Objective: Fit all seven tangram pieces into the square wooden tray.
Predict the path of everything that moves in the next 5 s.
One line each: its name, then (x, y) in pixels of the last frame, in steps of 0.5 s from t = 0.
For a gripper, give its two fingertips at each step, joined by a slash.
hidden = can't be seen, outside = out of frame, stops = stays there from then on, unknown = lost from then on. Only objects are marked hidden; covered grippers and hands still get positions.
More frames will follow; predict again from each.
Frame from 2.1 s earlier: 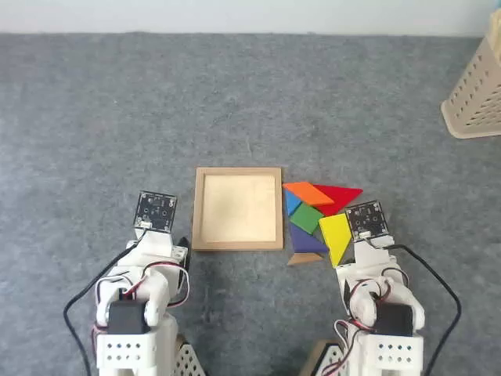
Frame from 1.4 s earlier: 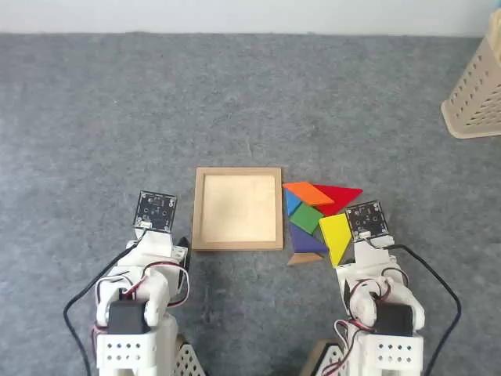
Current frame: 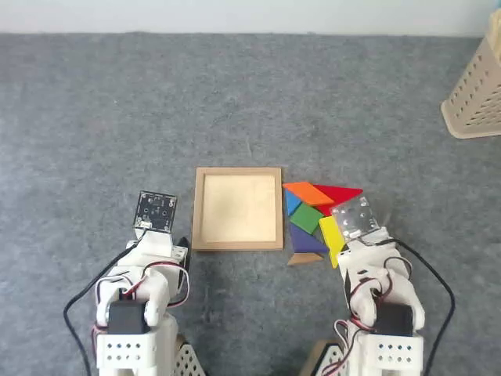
yellow large triangle: (339, 233) (339, 233) (339, 233) (340, 233) (340, 233) (339, 233) (344, 242) stops
right gripper: (361, 276)/(368, 273) (377, 259)/(387, 258) (352, 218)/(371, 215) (326, 215)/(350, 214) (320, 223)/(346, 225) (321, 217)/(345, 222) (327, 220)/(350, 227) (329, 227)/(350, 230) (328, 232)/(348, 232) (331, 234)/(347, 233) (334, 235)/(347, 233)

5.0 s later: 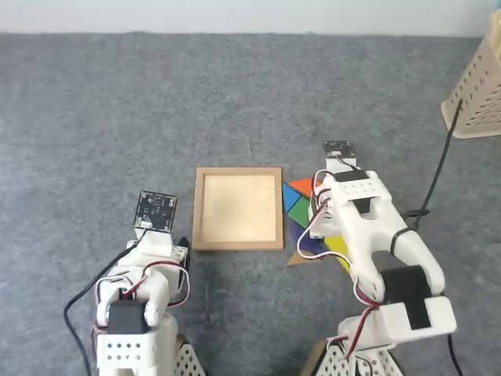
yellow large triangle: (345, 242) (348, 231) (356, 218) (355, 218) (355, 218) (355, 218) (355, 218) (355, 217) (355, 216) (355, 216) (350, 218)
orange parallelogram: (312, 189) (312, 188) hidden hidden (312, 184) (312, 184) (312, 184) (312, 184) (312, 184) (312, 184) (307, 180)
right gripper: (334, 235)/(347, 233) (325, 222)/(334, 220) (274, 207)/(280, 203) (324, 205)/(333, 202) (342, 209)/(360, 209) (339, 200)/(363, 206) (339, 198)/(364, 207) (341, 196)/(366, 207) (348, 196)/(371, 207) (351, 196)/(371, 206) (354, 198)/(369, 204)

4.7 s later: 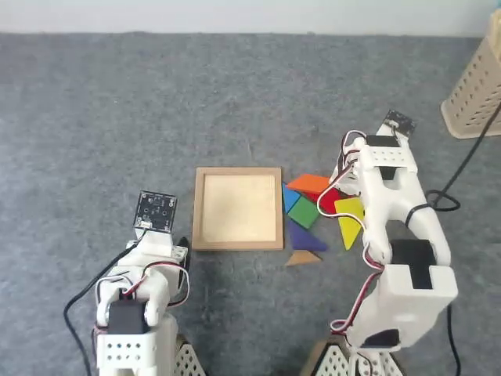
red large triangle: (330, 196) (323, 189) (323, 188) (323, 188) (323, 186) (322, 183) stops
orange parallelogram: (312, 184) (304, 178) (304, 177) (304, 177) (303, 175) (303, 172) stops
right gripper: (353, 196)/(369, 204) (355, 200)/(368, 204) (344, 204)/(358, 206) (333, 208)/(348, 208) (331, 206)/(347, 207) (334, 200)/(353, 204) (336, 196)/(356, 202) (336, 201)/(358, 207) (339, 211)/(360, 215) (345, 215)/(357, 215) (344, 218)/(353, 217)

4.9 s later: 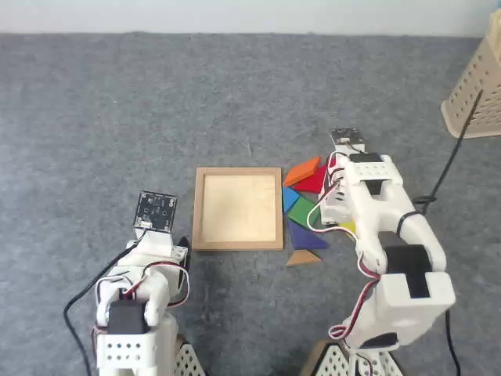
yellow large triangle: (355, 223) (355, 223) (355, 222) (350, 221) (346, 218) (348, 219) (349, 221) (349, 220) hidden hidden hidden
right gripper: (344, 219)/(353, 217) (344, 217)/(353, 216) (344, 216)/(354, 215) (341, 214)/(350, 212) (335, 211)/(346, 209) (337, 212)/(347, 211) (339, 214)/(349, 213) (338, 213)/(349, 212) (313, 208)/(322, 206) (270, 202)/(277, 196) (253, 194)/(259, 186)

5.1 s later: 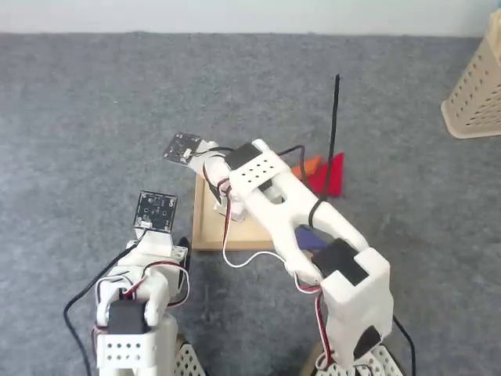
yellow large triangle: hidden hidden (250, 182) (250, 182) (247, 191) (245, 198) (243, 197) (242, 196) (240, 193) (238, 187) (241, 186)
right gripper: (250, 193)/(255, 184) (256, 186)/(264, 181) (262, 180)/(273, 177) (263, 179)/(276, 177) (262, 186)/(274, 183) (261, 193)/(272, 189) (261, 198)/(272, 194) (261, 199)/(271, 195) (260, 201)/(270, 197) (265, 194)/(275, 191) (270, 189)/(280, 186)

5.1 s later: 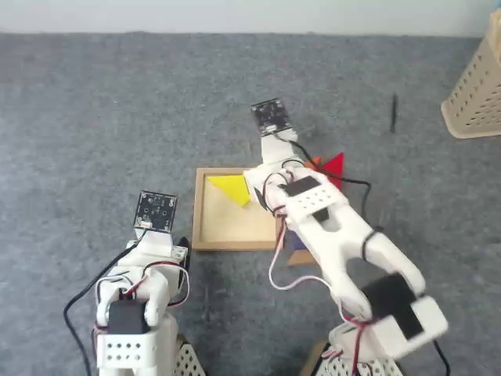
red large triangle: (326, 179) (326, 179) (326, 179) (326, 179) (326, 179) (326, 179) (326, 180) (327, 182) (329, 188) (333, 202) (340, 211)
green square: hidden hidden hidden (304, 212) (304, 212) (304, 212) (304, 212) (304, 213) (311, 220) (326, 236) (337, 246)
blue small triangle: hidden hidden hidden (290, 197) (290, 197) (290, 197) (290, 197) (290, 197) (289, 200) (289, 208) (289, 211)
purple medium triangle: (304, 239) (304, 239) (304, 239) (304, 239) (304, 239) (304, 239) (304, 239) (304, 239) (308, 244) (318, 257) (323, 267)
right gripper: (271, 188)/(281, 185) (282, 193)/(292, 191) (293, 189)/(303, 188) (311, 182)/(325, 181) (320, 178)/(337, 177) (321, 175)/(341, 173) (320, 170)/(341, 172) (319, 169)/(337, 174) (322, 174)/(337, 177) (328, 183)/(341, 182) (336, 194)/(347, 191)

